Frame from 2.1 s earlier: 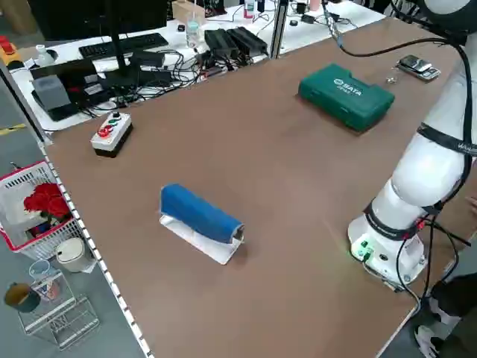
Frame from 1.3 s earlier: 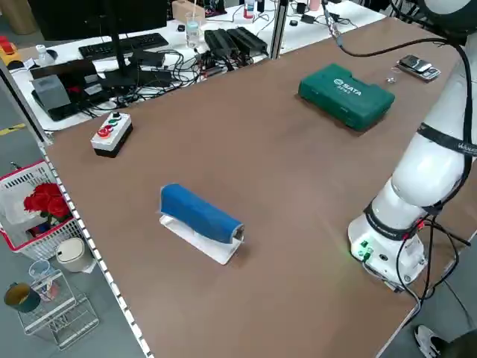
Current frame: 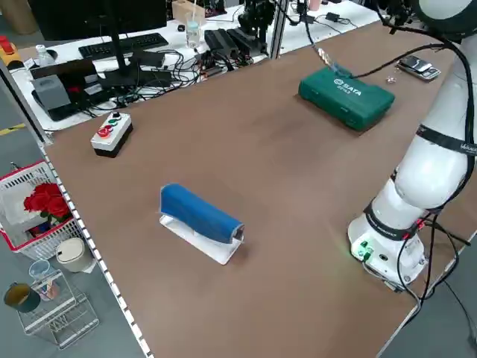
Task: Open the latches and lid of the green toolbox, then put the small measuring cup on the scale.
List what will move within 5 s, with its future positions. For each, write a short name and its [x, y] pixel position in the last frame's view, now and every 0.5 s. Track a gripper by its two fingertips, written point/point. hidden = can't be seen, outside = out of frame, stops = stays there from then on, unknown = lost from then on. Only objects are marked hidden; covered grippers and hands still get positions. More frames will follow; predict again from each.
left gripper: [264, 45]/[254, 40] [274, 59]/[262, 53] [285, 73]/[270, 66] [295, 84]/[279, 76] [305, 82]/[290, 78] [311, 82]/[298, 79] stops
right gripper: [392, 34]/[389, 31] [383, 51]/[380, 48] [374, 67]/[370, 64] [367, 80]/[362, 78] [364, 82]/[360, 80] [363, 83]/[358, 81] [362, 84]/[358, 82] [362, 83]/[357, 81] [361, 80]/[356, 78] [360, 73]/[356, 71] [361, 68]/[356, 65]

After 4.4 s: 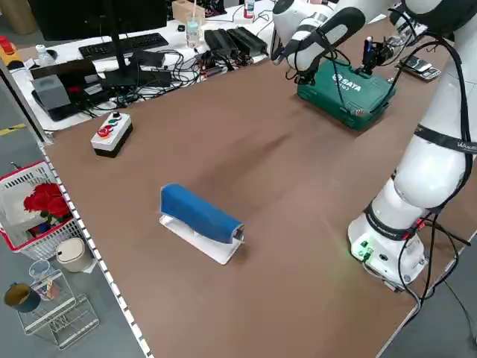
green toolbox: [347, 95] [347, 92] [347, 89] [347, 88] [347, 87] [347, 87] [344, 87] [341, 87] [338, 88] [337, 90] [337, 95]
left gripper: [312, 84]/[299, 83] [312, 84]/[299, 82] [312, 84]/[299, 82] [312, 83]/[299, 82] [313, 83]/[299, 82] [313, 83]/[300, 81] [317, 78]/[304, 77] [321, 73]/[309, 71] [322, 71]/[310, 69] [317, 75]/[303, 74] [308, 82]/[294, 80]
right gripper: [360, 75]/[356, 72] [361, 69]/[356, 66] [361, 64]/[356, 60] [363, 59]/[356, 53] [365, 55]/[356, 46] [367, 52]/[356, 39] [366, 51]/[354, 41] [364, 51]/[353, 45] [361, 50]/[350, 45] [356, 46]/[347, 41] [356, 42]/[347, 36]

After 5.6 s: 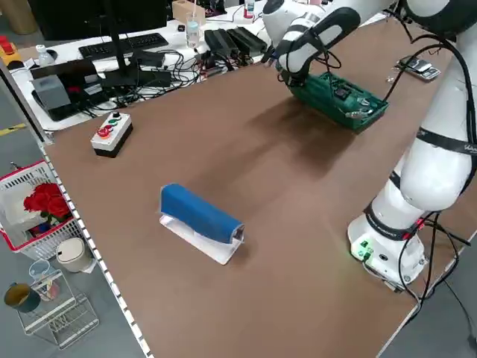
green toolbox: [337, 99] [336, 100] [335, 100] [334, 100] [333, 101] [332, 103] [330, 107] [328, 111] stops
left gripper: [301, 86]/[288, 84] [299, 89]/[287, 87] [297, 92]/[285, 90] [296, 96]/[283, 94] [293, 101]/[281, 98] [291, 105]/[279, 103] [287, 113]/[274, 108] [283, 120]/[269, 114] [278, 109]/[264, 101] [274, 96]/[260, 87] outside

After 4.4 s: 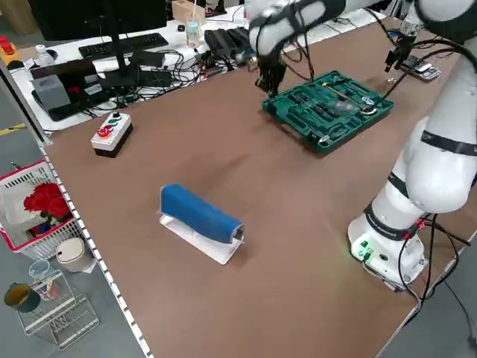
small clear measuring cup: [392, 75] [392, 75] [392, 75] [392, 75] [392, 75] [391, 75] [396, 69] [404, 60] [409, 56] [413, 57] [417, 57]
right gripper: [397, 69]/[387, 72] [395, 71]/[387, 72] [394, 72]/[388, 72] [394, 73]/[389, 72] [394, 71]/[389, 71] [394, 70]/[390, 70] [398, 65]/[395, 64] [407, 55]/[403, 54] [412, 52]/[409, 51] [416, 52]/[413, 52] [420, 53]/[417, 52]

